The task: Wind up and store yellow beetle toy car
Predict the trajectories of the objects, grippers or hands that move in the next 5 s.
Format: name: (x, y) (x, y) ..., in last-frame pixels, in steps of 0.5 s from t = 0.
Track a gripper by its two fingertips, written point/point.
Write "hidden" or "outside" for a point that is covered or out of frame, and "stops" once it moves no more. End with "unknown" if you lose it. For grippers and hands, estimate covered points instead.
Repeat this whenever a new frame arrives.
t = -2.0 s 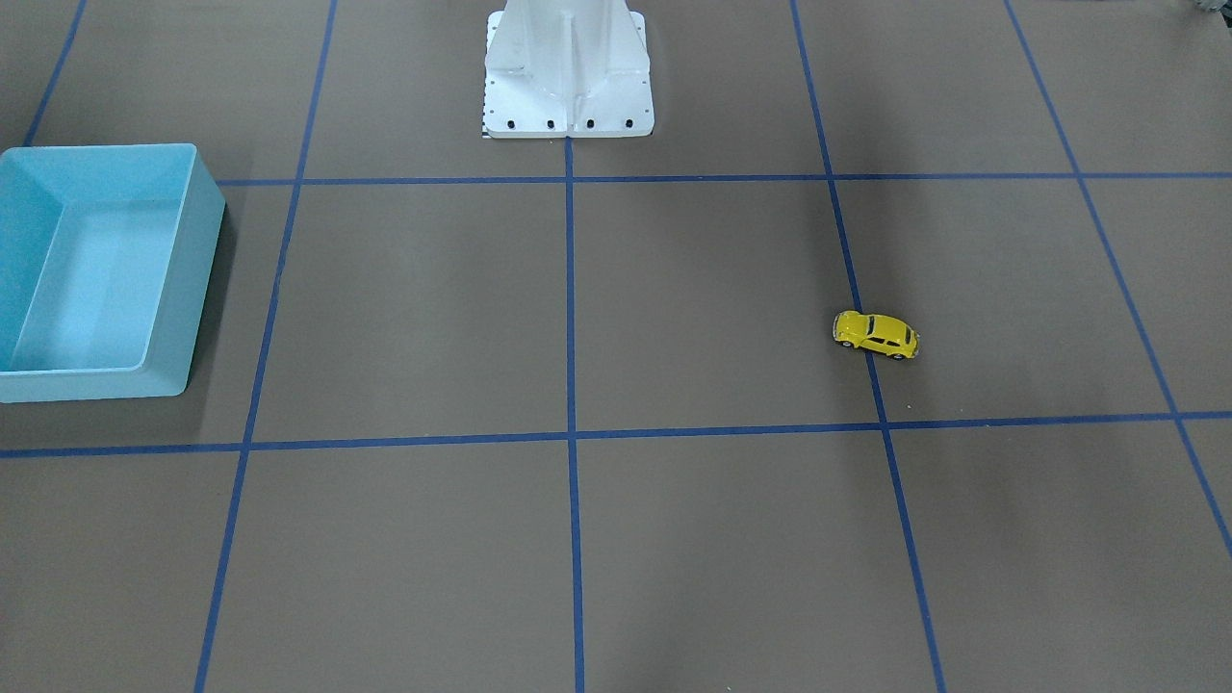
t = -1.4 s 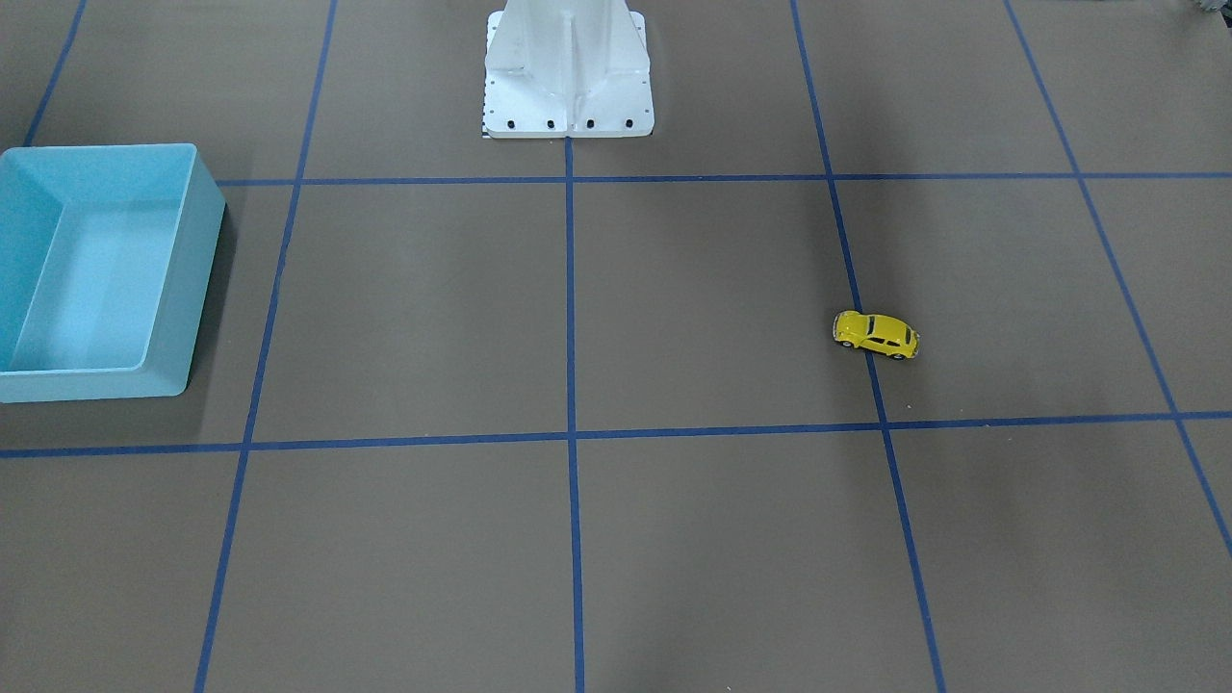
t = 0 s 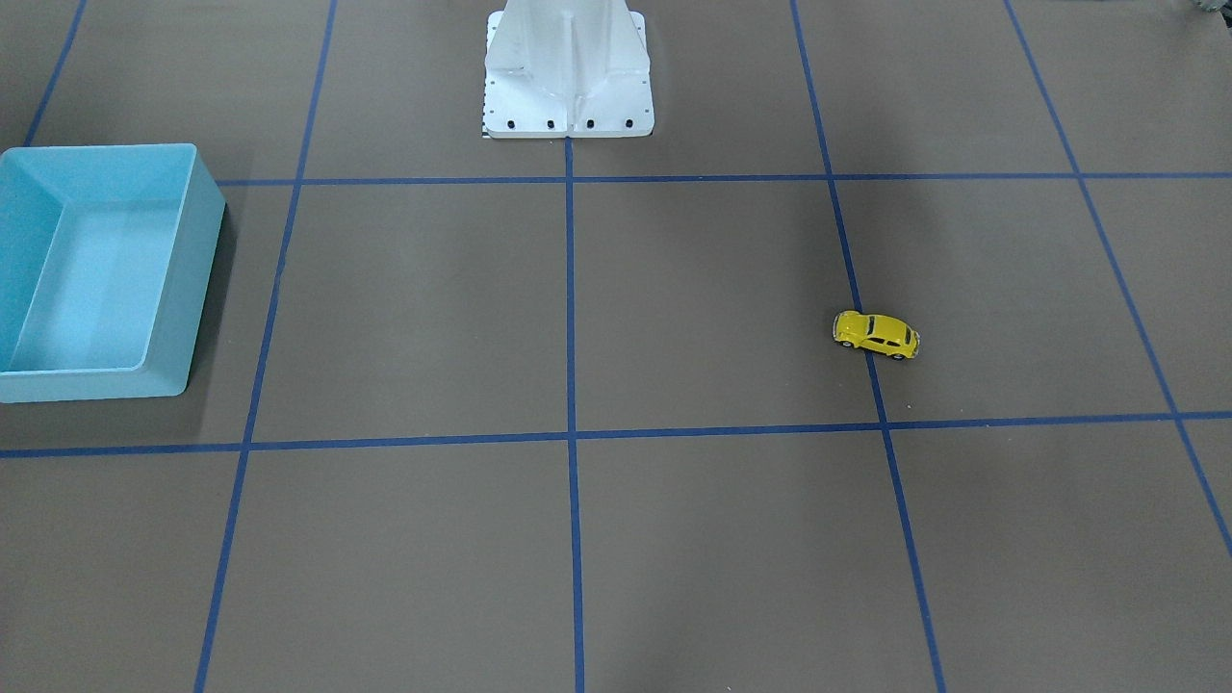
robot's left gripper: outside outside/(1185, 243) (1074, 289)/(1015, 234) (926, 274)/(891, 215) (883, 283)/(867, 225) (872, 300)/(870, 243) (875, 334)/(878, 277) (874, 363)/(875, 305) (866, 367)/(868, 309) stops

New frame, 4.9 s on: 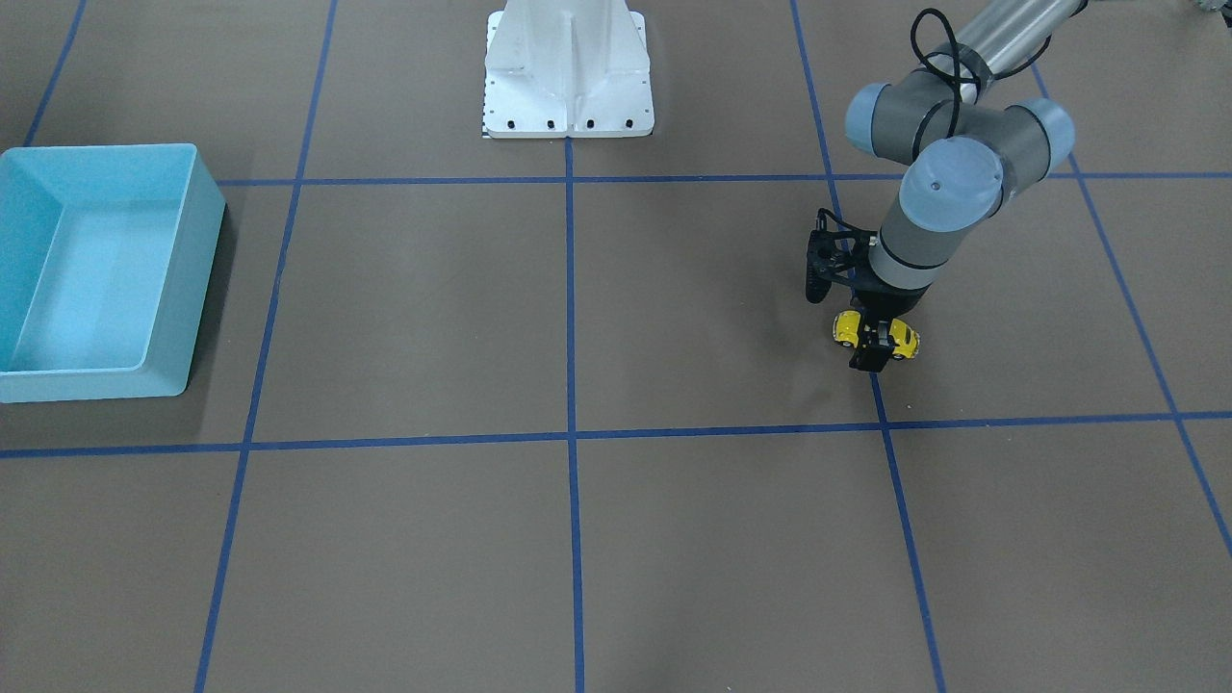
robot's left gripper: (858, 366)/(859, 309) (856, 358)/(858, 303) (844, 350)/(849, 299) (850, 349)/(855, 298) (855, 350)/(861, 300) (860, 347)/(866, 300) (857, 348)/(862, 303) (857, 353)/(865, 309) (859, 352)/(865, 315) (860, 342)/(864, 314) (864, 334)/(861, 304)

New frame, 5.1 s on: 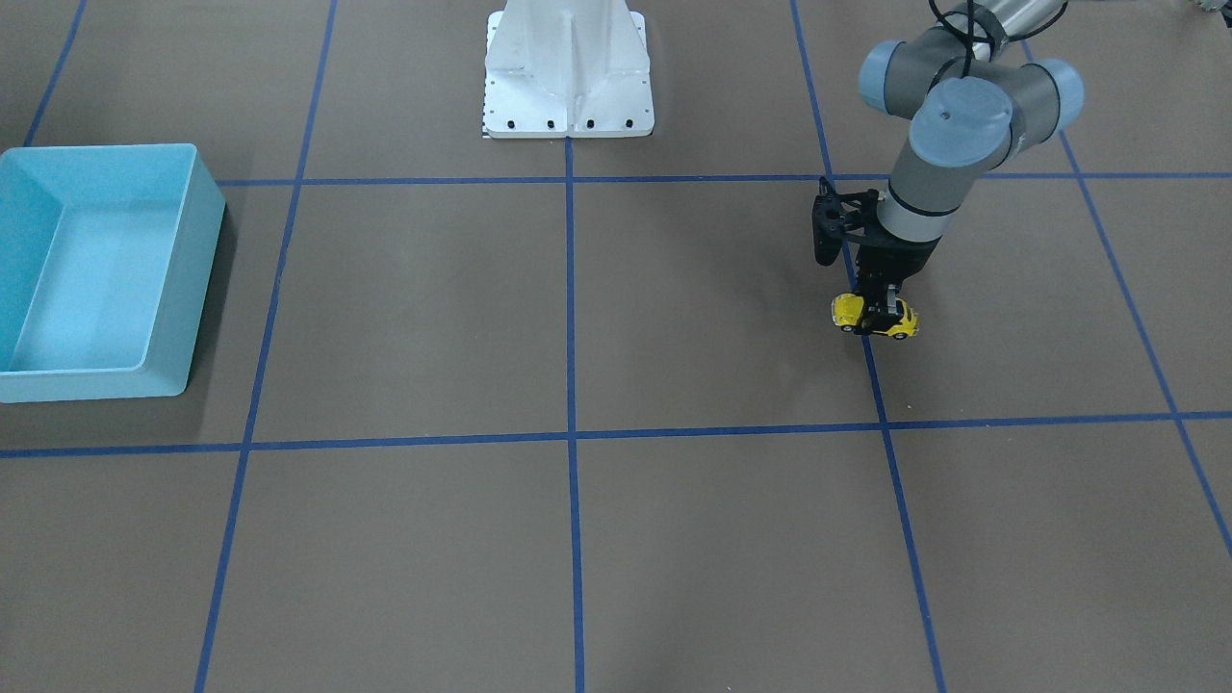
yellow beetle toy car: (874, 316) (863, 315) (851, 314) (846, 315) (848, 318) (851, 321) (858, 319) (865, 315) (873, 312) (879, 310) (885, 306)
robot's left gripper: (862, 333)/(859, 304) (848, 335)/(842, 306) (834, 331)/(830, 302) (833, 334)/(829, 305) (836, 336)/(832, 307) (838, 340)/(834, 311) (847, 336)/(843, 308) (855, 331)/(851, 303) (860, 329)/(856, 301) (865, 327)/(861, 300) (871, 325)/(867, 297)

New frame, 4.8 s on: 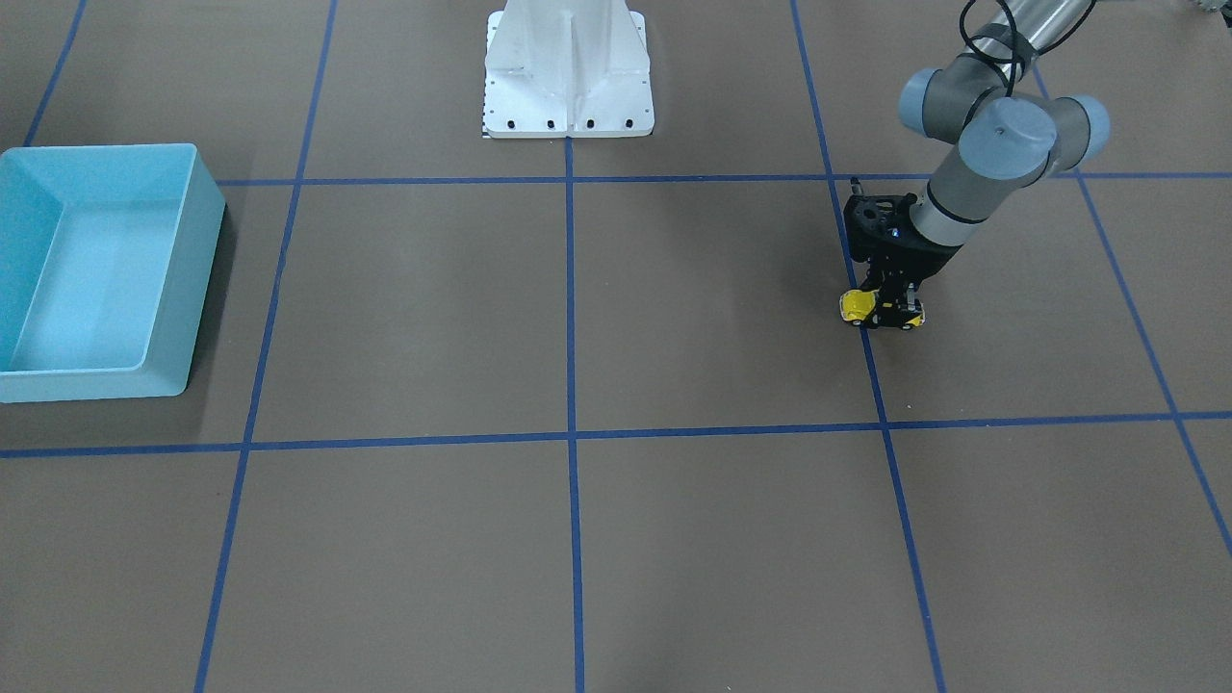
yellow beetle toy car: (882, 308) (888, 304) (842, 298) (759, 290) (676, 283) (593, 278) (541, 275) stops
robot's left gripper: (868, 326)/(864, 298) (874, 322)/(870, 294) (886, 317)/(882, 287) (903, 326)/(895, 276) (917, 330)/(907, 279) (992, 345)/(968, 290) (1147, 345)/(1095, 290) outside outside outside outside
robot's right gripper: outside outside outside outside outside outside outside outside outside outside (132, 282)/(50, 354)

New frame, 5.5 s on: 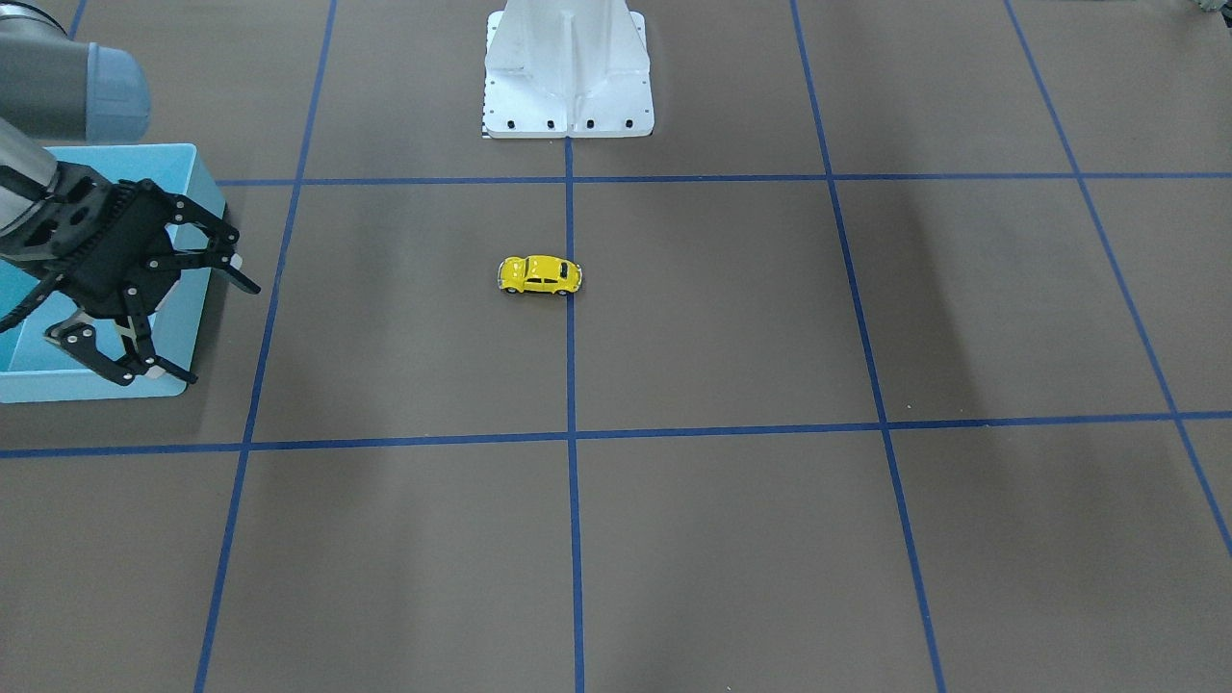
robot's right gripper: (260, 301)/(204, 382) (341, 302)/(299, 378) (371, 324)/(332, 397) (361, 332)/(316, 406) (442, 296)/(416, 365) (524, 247)/(514, 308) (543, 236)/(536, 292) (545, 240)/(540, 295) (547, 241)/(542, 295) (546, 249)/(541, 299) (551, 261)/(549, 289)

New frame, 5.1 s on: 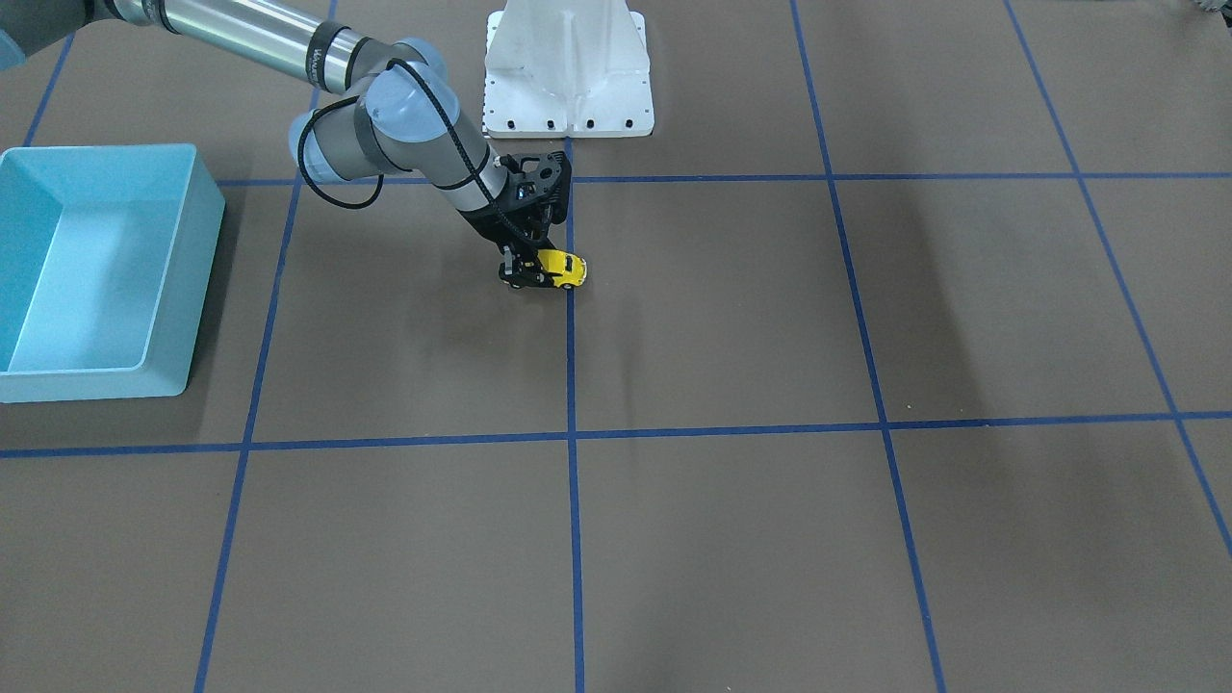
yellow beetle toy car: (547, 268) (471, 275) (396, 282) (321, 290) (219, 251) (130, 220) (97, 229) (65, 238) (73, 263) (99, 270) (116, 271)
robot's right gripper: (553, 261)/(550, 287) (561, 272)/(554, 300) (480, 323)/(462, 357) (337, 286)/(313, 322) (217, 239)/(198, 274) (138, 206)/(123, 238) (85, 197)/(73, 228) (77, 231)/(65, 261) (84, 259)/(74, 290) (119, 268)/(112, 299) (133, 261)/(126, 293)

